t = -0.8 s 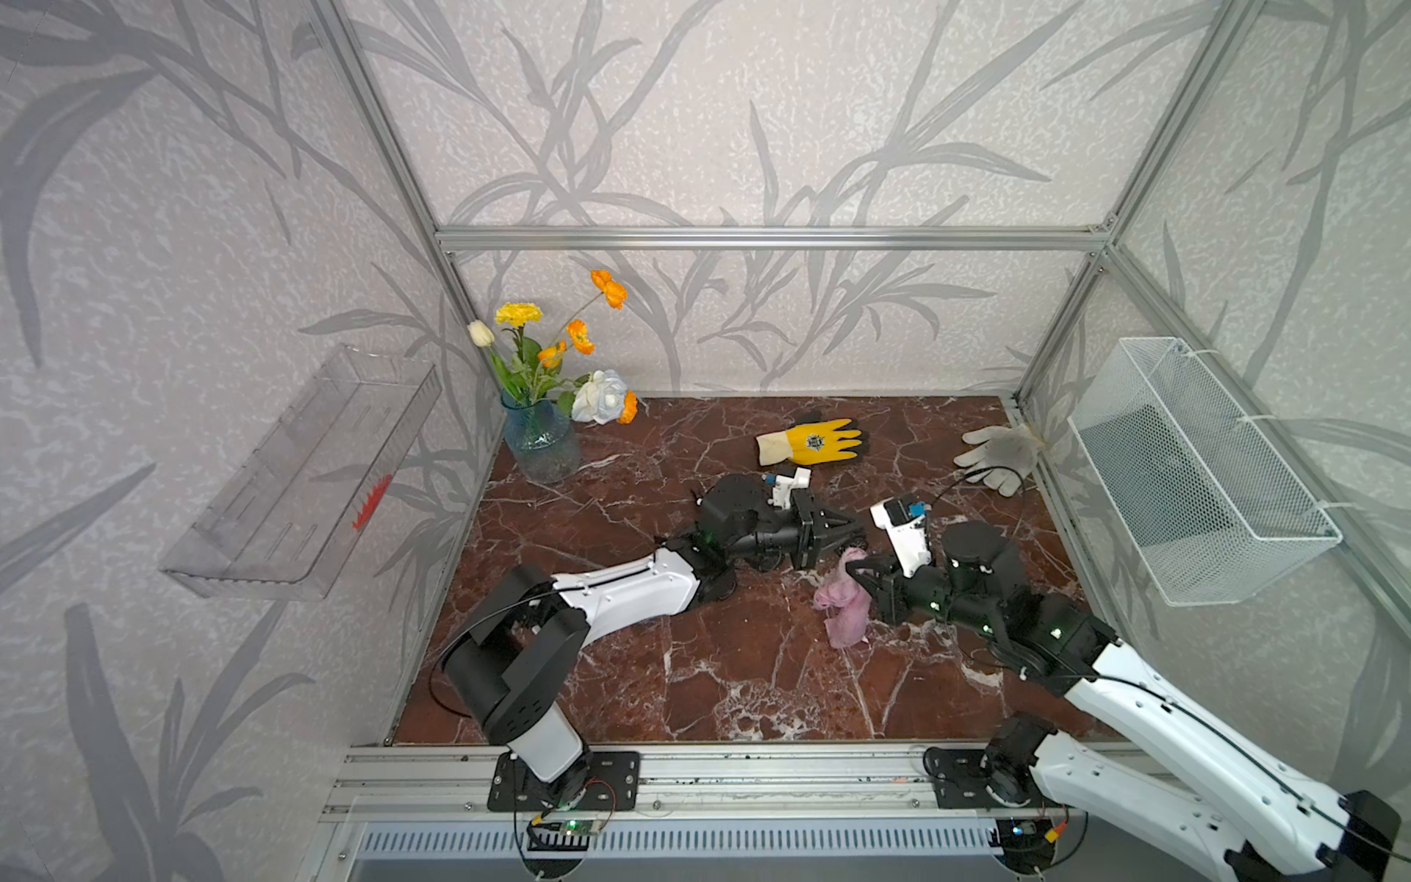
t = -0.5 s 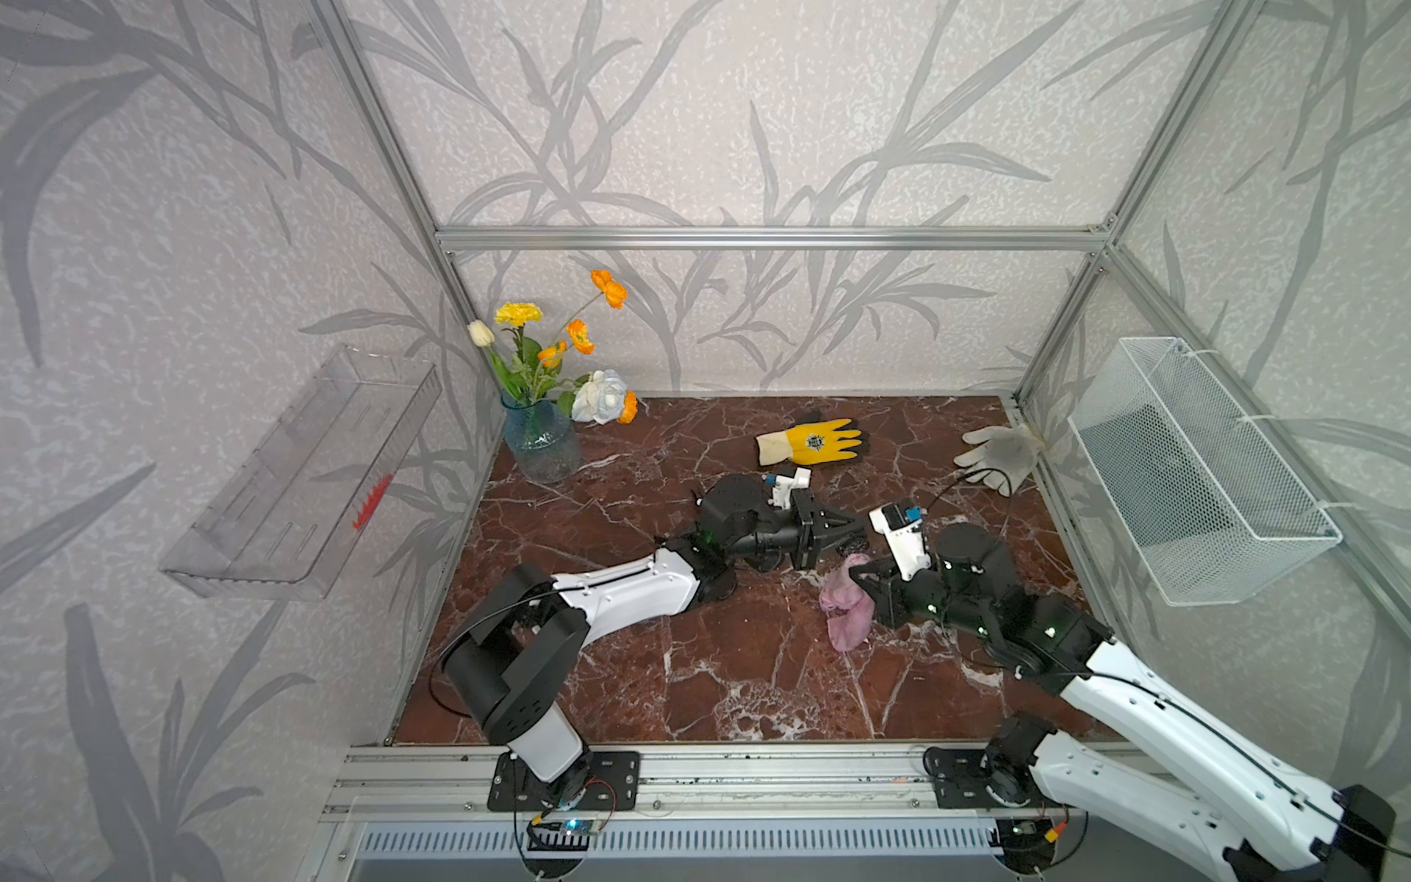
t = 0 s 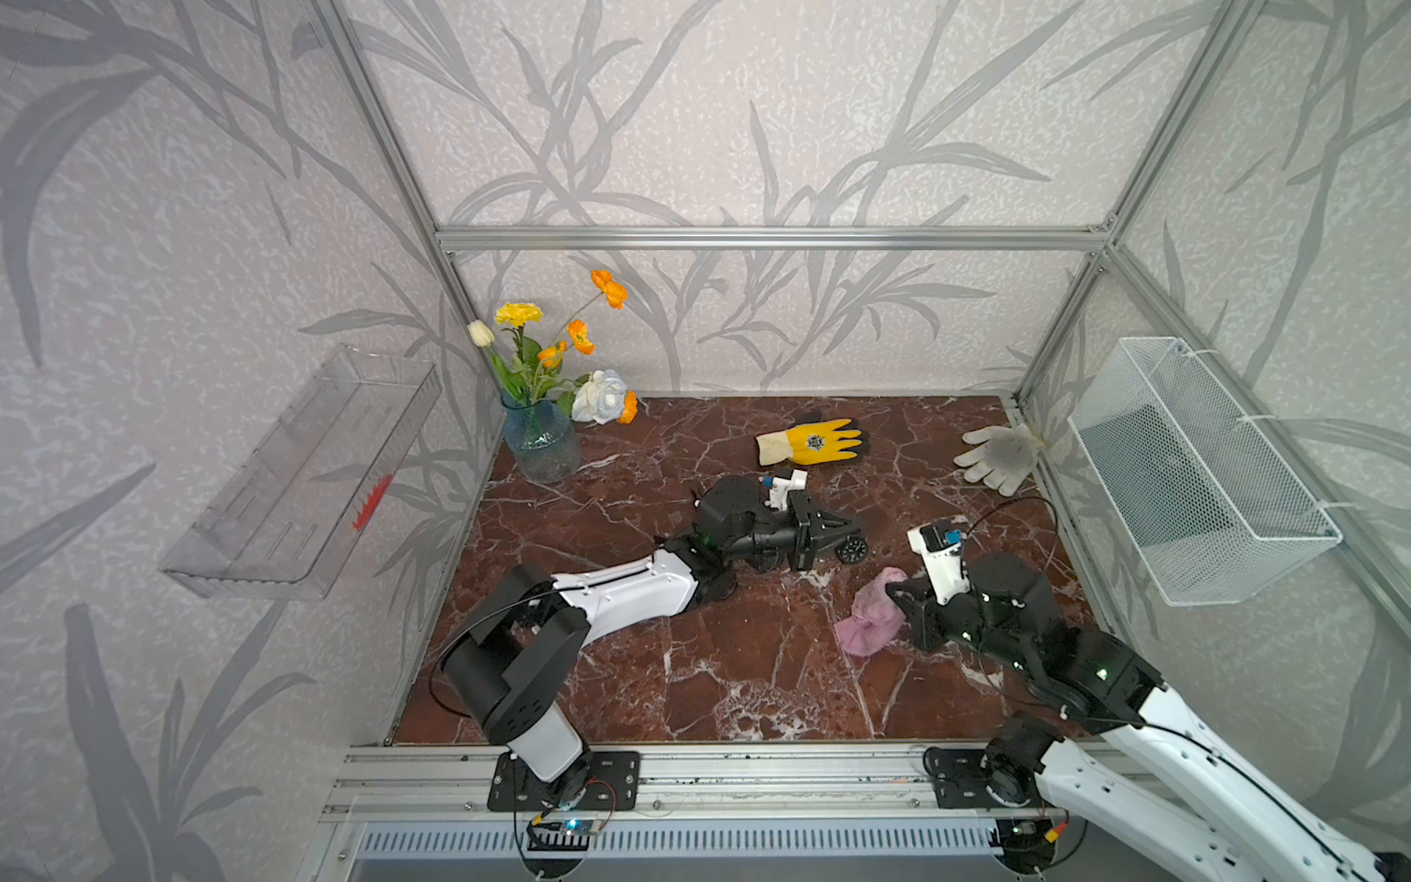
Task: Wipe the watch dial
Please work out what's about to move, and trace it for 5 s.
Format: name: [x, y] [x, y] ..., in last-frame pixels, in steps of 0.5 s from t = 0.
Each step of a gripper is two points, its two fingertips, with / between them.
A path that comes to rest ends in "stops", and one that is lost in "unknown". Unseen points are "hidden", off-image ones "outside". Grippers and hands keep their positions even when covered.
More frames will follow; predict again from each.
black wristwatch: [849, 547] [844, 545] [842, 545] [840, 545] [840, 545] [838, 545] [838, 542] [838, 542] [838, 548] [806, 581] [788, 602]
pink cloth: [871, 613] [840, 595] [858, 576] [838, 589] [860, 569] [847, 582] [838, 580] [840, 584] [871, 586] [909, 587] [916, 587]
robot's left gripper: [860, 525]/[860, 525] [858, 526]/[858, 525] [856, 526]/[856, 525] [855, 526]/[855, 525] [855, 526]/[855, 525] [854, 525]/[854, 524] [853, 525]/[854, 524] [854, 524]/[854, 523] [851, 526]/[851, 525] [826, 557]/[826, 556] [778, 613]/[779, 612]
robot's right gripper: [886, 588]/[889, 587] [848, 563]/[849, 562] [864, 549]/[866, 548] [841, 556]/[843, 555] [871, 544]/[873, 544] [853, 550]/[854, 549] [842, 554]/[844, 553] [850, 557]/[851, 556] [881, 556]/[884, 556] [928, 560]/[931, 561] [918, 588]/[920, 588]

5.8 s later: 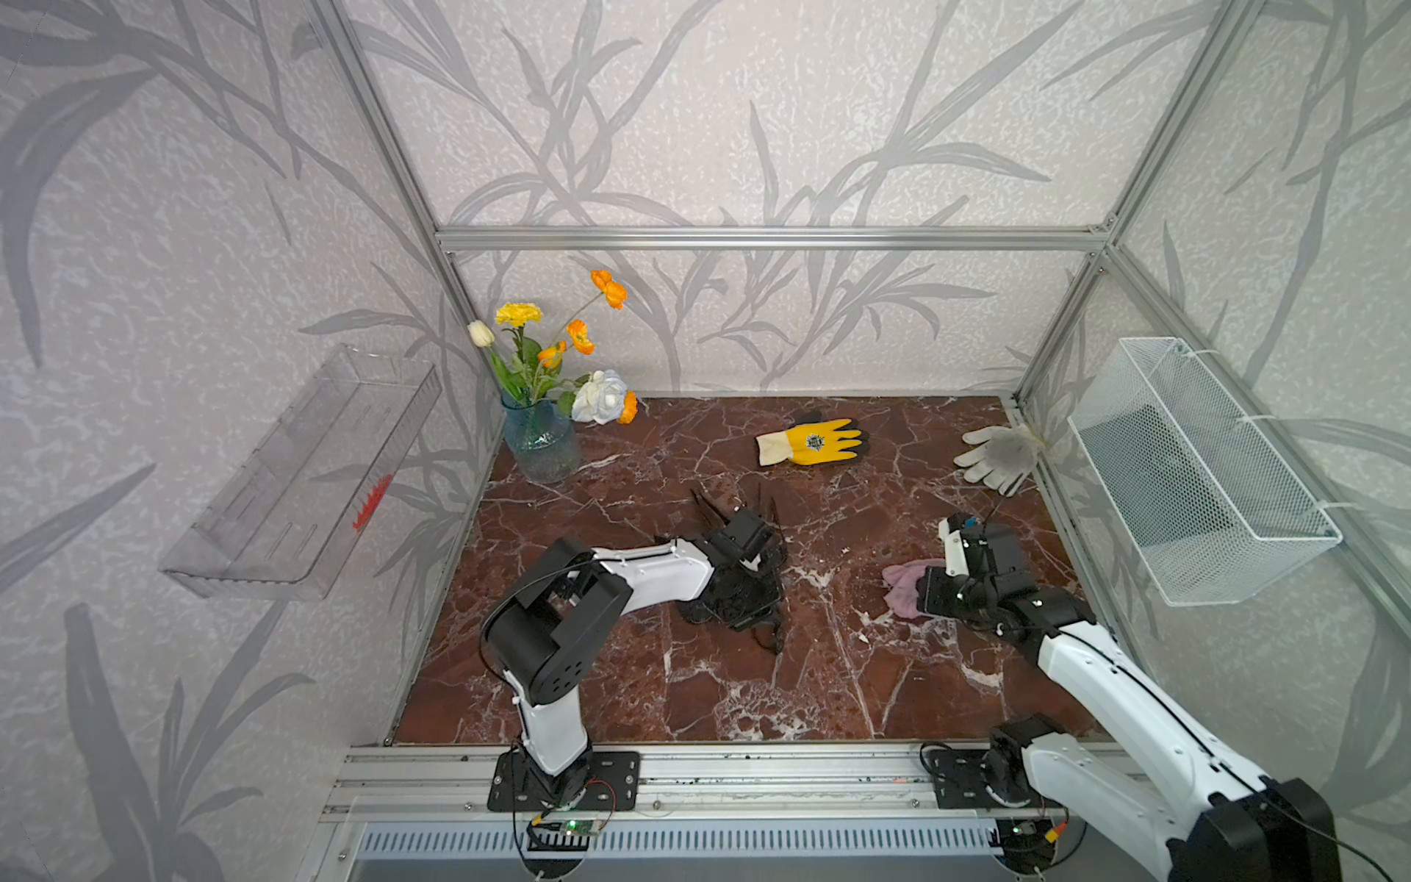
robot's left gripper: [781, 620]/[781, 619] [772, 616]/[786, 610] [763, 599]/[788, 592] [710, 582]/[740, 575] [707, 591]/[736, 590] [720, 595]/[727, 594] [734, 577]/[736, 577] [722, 564]/[744, 561] [636, 513]/[683, 506] [522, 568]/[581, 549] [540, 531]/[594, 518]
robot's right gripper: [918, 585]/[920, 585] [917, 584]/[921, 585] [909, 560]/[943, 568] [913, 558]/[951, 564] [909, 572]/[944, 577] [911, 575]/[941, 580] [911, 575]/[940, 580] [909, 575]/[943, 581] [916, 548]/[971, 554] [911, 549]/[967, 545] [916, 528]/[970, 527]

